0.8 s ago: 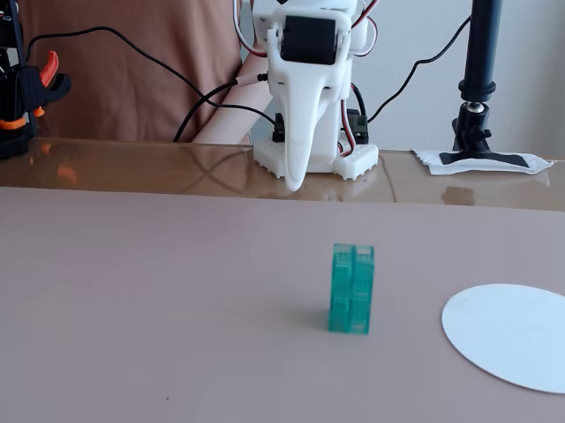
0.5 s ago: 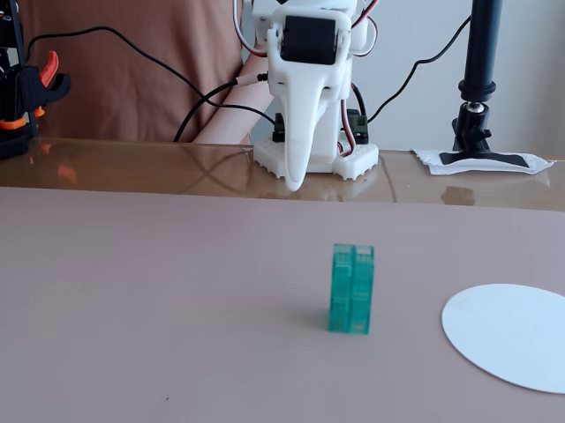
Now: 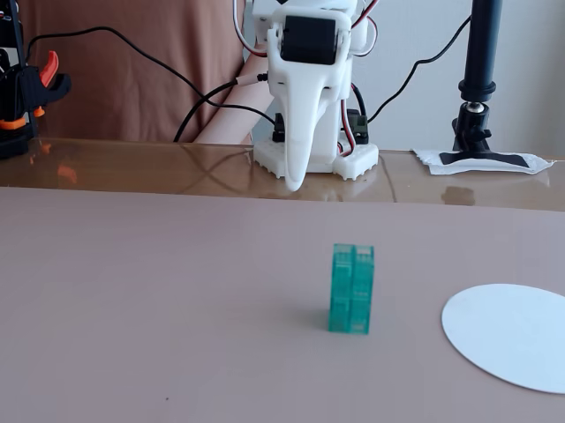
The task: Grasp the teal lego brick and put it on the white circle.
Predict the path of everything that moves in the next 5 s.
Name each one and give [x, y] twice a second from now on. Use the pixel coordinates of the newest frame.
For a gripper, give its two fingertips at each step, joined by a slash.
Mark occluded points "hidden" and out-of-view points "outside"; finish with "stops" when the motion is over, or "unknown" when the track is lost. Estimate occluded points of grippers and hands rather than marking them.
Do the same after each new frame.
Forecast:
teal translucent lego brick: [351, 289] [351, 289] [351, 289] [351, 289] [351, 289] [351, 289] [351, 289] [353, 273] [357, 231] [394, 157] [476, 192]
white robot gripper: [293, 188]/[294, 182] [293, 188]/[294, 182] [295, 184]/[296, 179] [298, 181]/[298, 177] [310, 161]/[310, 163] [334, 157]/[332, 164] [358, 221]/[344, 211] [374, 261]/[348, 230] [365, 242]/[352, 215] [394, 184]/[383, 164] [487, 222]/[457, 195]

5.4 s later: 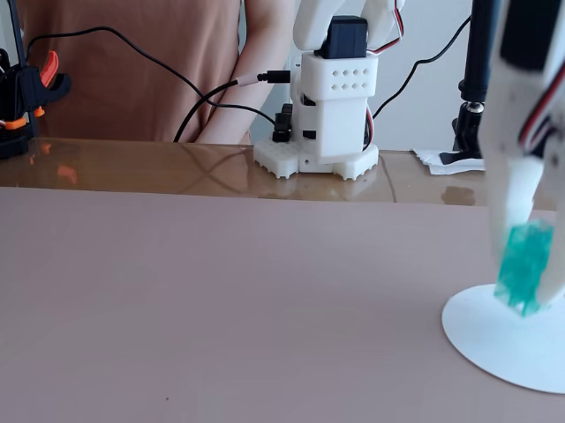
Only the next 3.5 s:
teal translucent lego brick: [525, 268] [537, 288] stops
white robot gripper: [544, 302]/[504, 263] [563, 302]/[510, 273] [535, 205]/[494, 192] [429, 30]/[420, 34] outside [314, 137]/[308, 151] [313, 163]/[307, 173] [311, 181]/[305, 189]

